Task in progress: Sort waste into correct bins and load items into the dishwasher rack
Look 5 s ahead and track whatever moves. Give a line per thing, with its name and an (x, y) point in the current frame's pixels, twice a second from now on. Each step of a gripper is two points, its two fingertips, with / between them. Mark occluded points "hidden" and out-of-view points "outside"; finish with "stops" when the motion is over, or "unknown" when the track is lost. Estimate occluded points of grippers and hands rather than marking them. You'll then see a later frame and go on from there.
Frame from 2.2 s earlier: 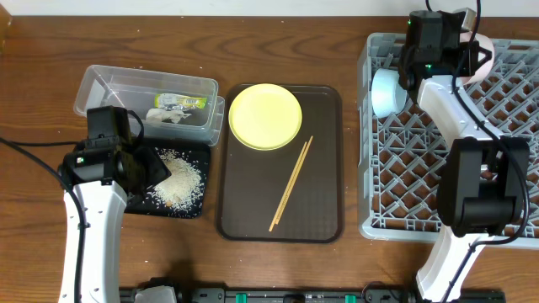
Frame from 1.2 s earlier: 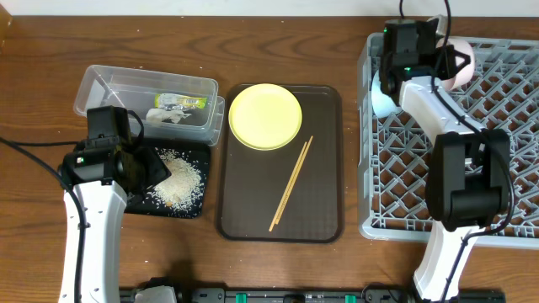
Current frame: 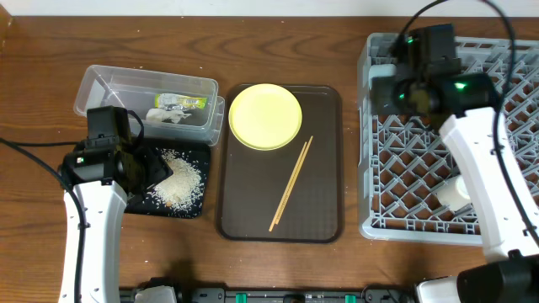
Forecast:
wooden chopstick: (295, 180) (295, 180) (295, 180) (310, 188) (309, 189) (352, 148) (362, 151) (372, 155) (380, 157) stops
wooden chopstick: (288, 187) (288, 187) (288, 187) (277, 183) (287, 186) (287, 186) (287, 186) (287, 186) (287, 186) (287, 186) (291, 188)
robot's right gripper: (362, 99)/(390, 98) (295, 143)/(320, 140) (290, 175)/(316, 174) (296, 183)/(321, 183) (311, 183)/(311, 183) (348, 142)/(348, 142) (396, 145)/(396, 145) (383, 142)/(400, 142) (320, 127)/(336, 123) (277, 174)/(293, 172) (291, 187)/(291, 187)

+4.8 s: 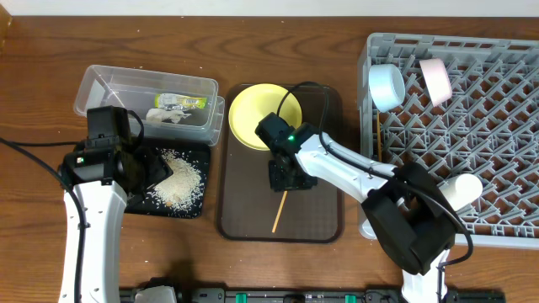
wooden chopstick: (287, 186) (296, 192) (346, 145) (392, 151) (382, 157) stops
yellow plate: (265, 117) (261, 117) (261, 117) (261, 117) (261, 117) (261, 117) (263, 122) (273, 124) (329, 106) (400, 88) (420, 108)
robot's right gripper: (281, 186)/(295, 185) (299, 187)/(299, 187) (350, 133)/(350, 133) (393, 145)/(394, 145) (381, 139)/(397, 140) (311, 81)/(337, 78) (284, 125)/(303, 123) (302, 137)/(302, 137) (363, 90)/(363, 90) (494, 102)/(494, 102) (507, 111)/(507, 111)

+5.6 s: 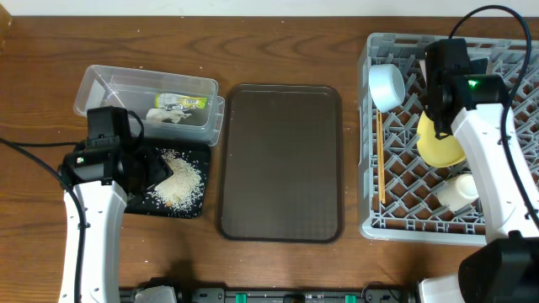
robot's left gripper: (131, 192)/(159, 172) (131, 192)/(159, 172) (150, 172)/(183, 157) (167, 192)/(202, 185) (152, 207)/(194, 199) (145, 208)/(188, 201) stops
robot's right gripper: (487, 117)/(487, 117) (431, 105)/(453, 108) (421, 89)/(465, 98) (394, 139)/(427, 144) (390, 172)/(434, 179) (401, 179)/(448, 184) (401, 180)/(448, 185) (408, 184)/(457, 190) (410, 168)/(460, 170) (399, 170)/(446, 172) (400, 171)/(446, 172)

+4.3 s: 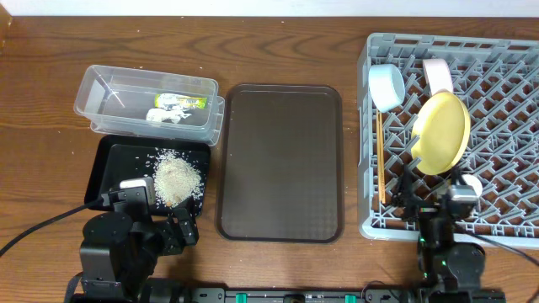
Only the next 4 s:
robot's left gripper: (145, 209)/(189, 201) (145, 209)/(189, 201) (145, 209)/(189, 201) (144, 211)/(189, 203) (149, 203)/(189, 194) (149, 172)/(189, 167) (152, 175)/(192, 171) stops

